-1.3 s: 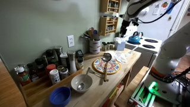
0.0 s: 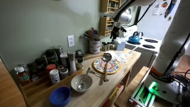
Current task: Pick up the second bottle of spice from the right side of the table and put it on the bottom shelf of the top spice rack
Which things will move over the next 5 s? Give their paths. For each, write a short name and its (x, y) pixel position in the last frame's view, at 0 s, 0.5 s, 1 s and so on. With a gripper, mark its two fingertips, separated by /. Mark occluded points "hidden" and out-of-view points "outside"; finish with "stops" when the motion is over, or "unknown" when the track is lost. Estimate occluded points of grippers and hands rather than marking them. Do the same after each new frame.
spice bottle with black cap: (108, 46) (108, 46) (108, 46) (108, 46) (109, 46) (109, 46) (114, 39) (117, 30) (120, 21) (122, 11) (123, 5)
gripper: (110, 39)/(112, 42) (110, 41)/(111, 43) (109, 40)/(110, 43) (108, 41)/(109, 44) (108, 44)/(109, 45) (109, 43)/(110, 44) (114, 37)/(114, 38) (118, 28)/(118, 29) (121, 19)/(121, 20) (125, 9)/(124, 9) outside

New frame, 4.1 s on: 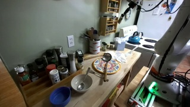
spice bottle with black cap: (121, 19) (123, 8) (123, 4) (121, 3) (119, 2) (117, 2) (116, 3) stops
gripper: (122, 17)/(122, 17) (125, 5)/(125, 5) outside outside outside outside (118, 1)/(117, 1) (117, 2)/(116, 2) (117, 3)/(115, 3) (116, 3)/(114, 3) (115, 4)/(114, 4)

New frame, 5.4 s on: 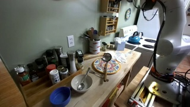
gripper: (115, 5)/(114, 5) (116, 3)/(114, 3) (118, 4)/(116, 3) (119, 5)/(117, 5) (117, 8)/(117, 7) (117, 6)/(117, 6) (116, 5)/(116, 5) (115, 4)/(115, 4) (115, 4)/(115, 4) (113, 5)/(113, 5) (112, 5)/(112, 5)

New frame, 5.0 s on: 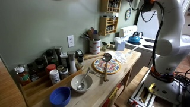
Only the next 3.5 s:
gripper: (112, 5)/(112, 5) (111, 5)/(111, 5) (111, 5)/(111, 5) (113, 5)/(113, 5) (116, 4)/(116, 4) (125, 0)/outside outside (133, 4)/(133, 2)

